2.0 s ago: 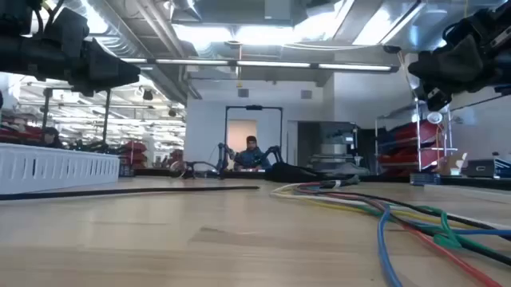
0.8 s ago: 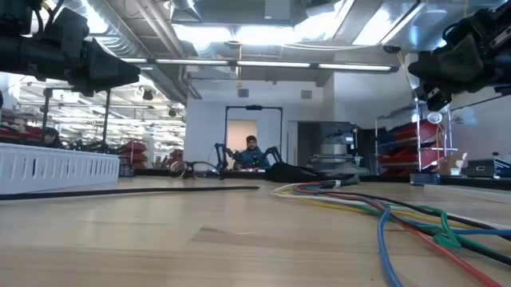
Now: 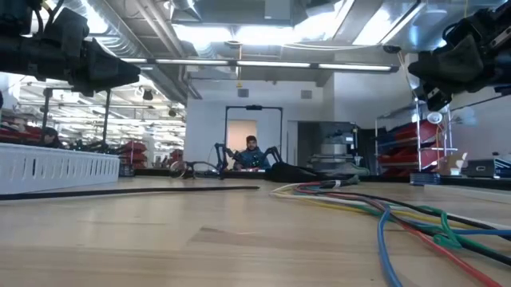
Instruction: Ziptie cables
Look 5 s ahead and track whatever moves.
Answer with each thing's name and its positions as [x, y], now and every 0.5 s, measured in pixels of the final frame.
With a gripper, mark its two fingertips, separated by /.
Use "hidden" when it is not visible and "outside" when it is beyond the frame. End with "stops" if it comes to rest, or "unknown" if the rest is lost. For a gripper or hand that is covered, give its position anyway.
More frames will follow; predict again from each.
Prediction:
black zip tie: [128, 191] [128, 191] [128, 191] [128, 191] [128, 191] [128, 191] [128, 191] [128, 191] [128, 191] [133, 188] [160, 174]
robot's left gripper: [138, 80]/[140, 74] [138, 80]/[140, 74] [138, 80]/[140, 74] [139, 78]/[140, 73] [139, 76]/[140, 70] [156, 42]/[154, 36] [182, 79]/[182, 79] [176, 125]/[175, 121] [155, 184]/[154, 184] [165, 194]/[165, 194] [199, 164]/[199, 164]

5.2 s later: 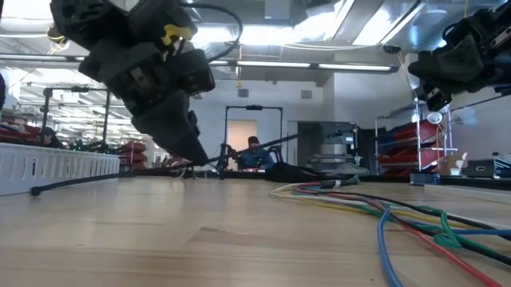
black zip tie: [176, 167] [196, 179] [217, 191] stops
robot's left gripper: [204, 167]/[204, 167] [208, 195]/[207, 195] [220, 170]/[216, 172] [201, 182]/[196, 184] [204, 187]/[200, 190] [211, 182]/[207, 184] [209, 188]/[205, 191] [216, 169]/[212, 170] [204, 180]/[199, 183] [196, 188]/[191, 191] [207, 181]/[204, 183]

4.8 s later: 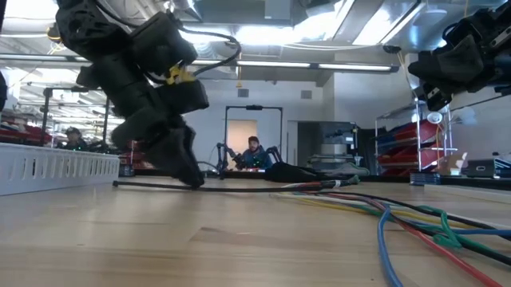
robot's left gripper: [205, 182]/[201, 185] [206, 186]/[204, 188] [226, 154]/[226, 154] [191, 138]/[189, 137] [165, 161]/[162, 161] [150, 168]/[145, 170] [145, 194]/[144, 194] [164, 181]/[164, 181] [159, 182]/[159, 182] [162, 180]/[162, 180] [164, 180]/[164, 180]
robot's right gripper: [409, 71]/[409, 71] [409, 71]/[409, 71] [409, 71]/[409, 71] [407, 53]/[407, 53] [407, 39]/[407, 39] [402, 59]/[402, 59] [396, 75]/[396, 75] [343, 115]/[343, 115] [241, 157]/[241, 157] [203, 187]/[203, 184] [209, 195]/[209, 195]

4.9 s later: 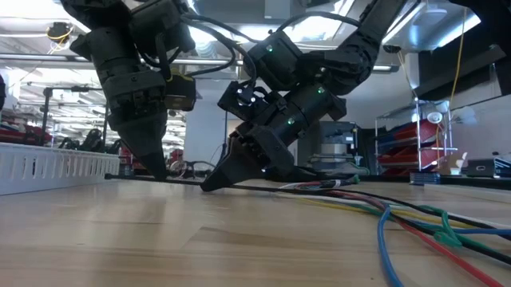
black zip tie: [215, 185] [244, 183] [257, 131] [270, 109] [279, 104] [279, 104] [282, 104] [243, 118] [233, 118] stops
robot's left gripper: [163, 180]/[163, 180] [162, 134]/[163, 132] [176, 103]/[179, 98] [195, 78]/[198, 69] [218, 62]/[223, 54] [220, 65]/[224, 57] [221, 71]/[221, 71] [215, 63]/[215, 63] [213, 55]/[213, 55] stops
robot's right gripper: [207, 194]/[207, 194] [239, 189]/[239, 189] [249, 132]/[249, 132] [250, 101]/[250, 101] [248, 90]/[248, 90] [248, 89]/[248, 89] [248, 91]/[248, 91] [257, 60]/[257, 64] [301, 120]/[294, 113] [272, 171]/[264, 157] [267, 169]/[258, 154]

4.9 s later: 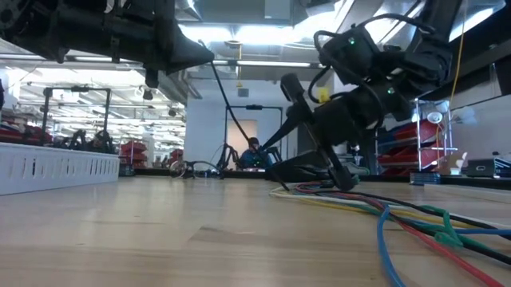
black zip tie: [233, 118] [222, 124] [220, 124] [219, 117] [211, 94] [211, 70] [209, 79] stops
robot's left gripper: [213, 57]/[213, 57] [213, 58]/[213, 58] [213, 58]/[213, 58] [213, 60]/[213, 60] [212, 69]/[212, 69] [210, 73]/[210, 73] [209, 70]/[209, 70] [206, 67]/[206, 67] [204, 68]/[204, 68] [203, 64]/[203, 64] [205, 69]/[205, 69]
robot's right gripper: [267, 169]/[259, 154] [252, 173]/[244, 159] [248, 176]/[241, 165] [229, 177]/[225, 171] [213, 119]/[213, 119] [203, 40]/[203, 40] [204, 58]/[203, 58] stops

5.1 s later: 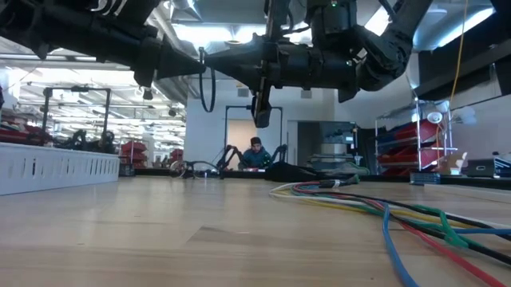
black zip tie: [207, 81] [207, 81] [205, 81] [204, 79] [201, 81] [203, 89] [203, 92] [201, 91] [202, 93] stops
robot's left gripper: [205, 68]/[205, 68] [205, 68]/[205, 68] [205, 67]/[205, 67] [203, 66]/[203, 66] [202, 70]/[202, 70] [200, 79]/[200, 79] [200, 88]/[200, 88] stops
robot's right gripper: [204, 62]/[204, 62] [204, 63]/[204, 63] [200, 64]/[200, 64] [200, 56]/[200, 56] [203, 66]/[203, 66] [203, 72]/[203, 72] [200, 71]/[200, 71] [200, 63]/[200, 63] [227, 60]/[223, 76] [214, 56]/[210, 71] [204, 56]/[202, 71]

